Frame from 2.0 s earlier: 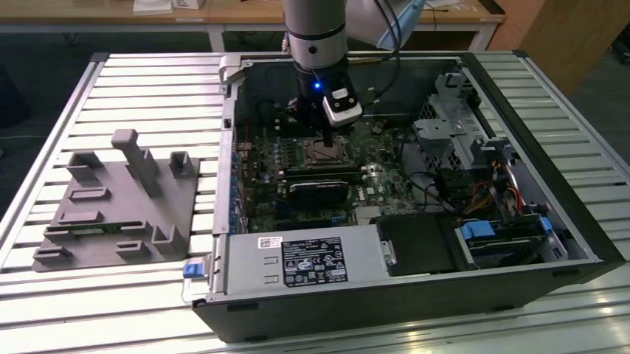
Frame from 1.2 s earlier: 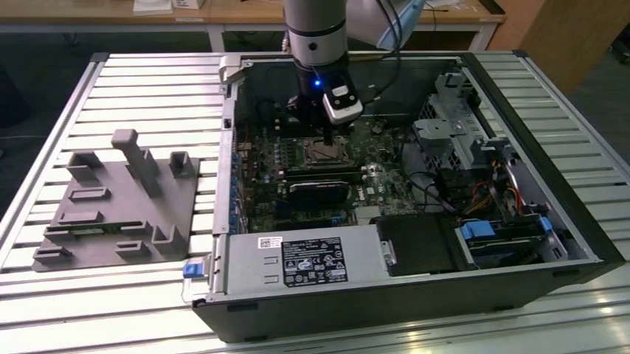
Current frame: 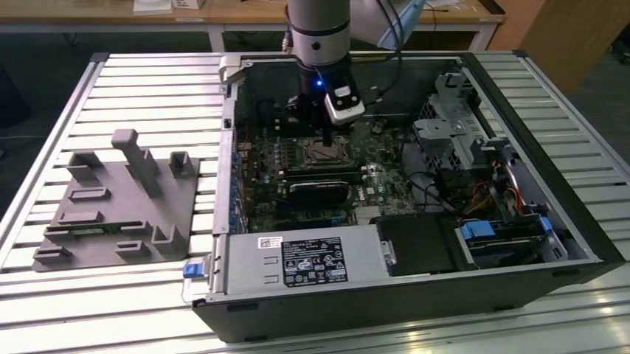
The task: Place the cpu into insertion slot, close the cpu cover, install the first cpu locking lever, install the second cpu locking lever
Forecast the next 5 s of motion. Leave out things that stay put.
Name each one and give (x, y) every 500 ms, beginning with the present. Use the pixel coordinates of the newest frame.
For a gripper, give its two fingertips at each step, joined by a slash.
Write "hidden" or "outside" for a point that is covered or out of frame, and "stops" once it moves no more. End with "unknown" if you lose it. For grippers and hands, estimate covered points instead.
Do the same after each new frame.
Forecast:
gripper: (329, 149)/(329, 149) (329, 152)/(329, 152) (330, 155)/(330, 155) (331, 157)/(330, 157) (331, 157)/(331, 157) (331, 158)/(331, 158) (332, 160)/(331, 160) (330, 161)/(330, 161) (327, 164)/(327, 164) (325, 167)/(324, 167) (323, 169)/(322, 169)

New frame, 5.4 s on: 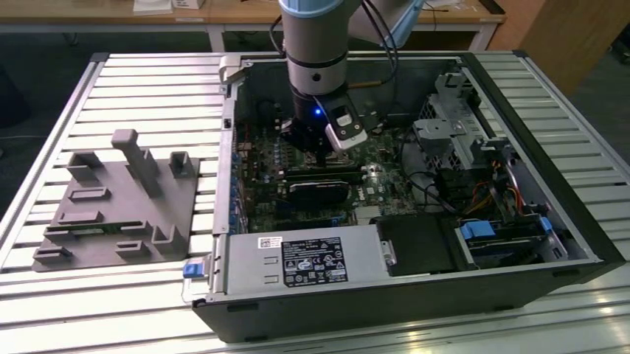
gripper: (323, 170)/(322, 170) (322, 170)/(322, 170) (319, 170)/(319, 170) (315, 172)/(315, 172) (313, 171)/(313, 171) (311, 170)/(311, 170) (311, 171)/(311, 171) (310, 171)/(309, 170) (306, 171)/(306, 171) stops

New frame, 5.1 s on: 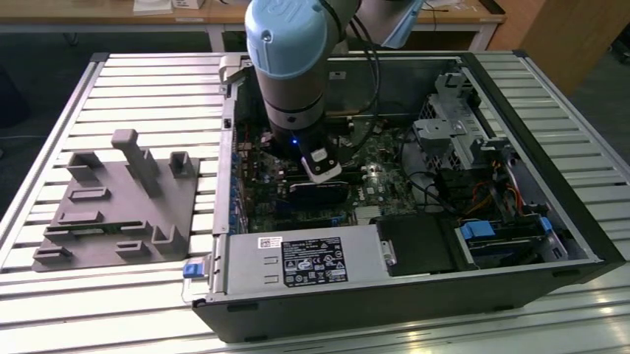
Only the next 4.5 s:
gripper: (304, 172)/(304, 172) (305, 169)/(304, 169) (308, 168)/(307, 168) (316, 168)/(316, 168) (322, 167)/(321, 167) (326, 165)/(325, 165) (326, 162)/(326, 162) (326, 158)/(325, 158) stops

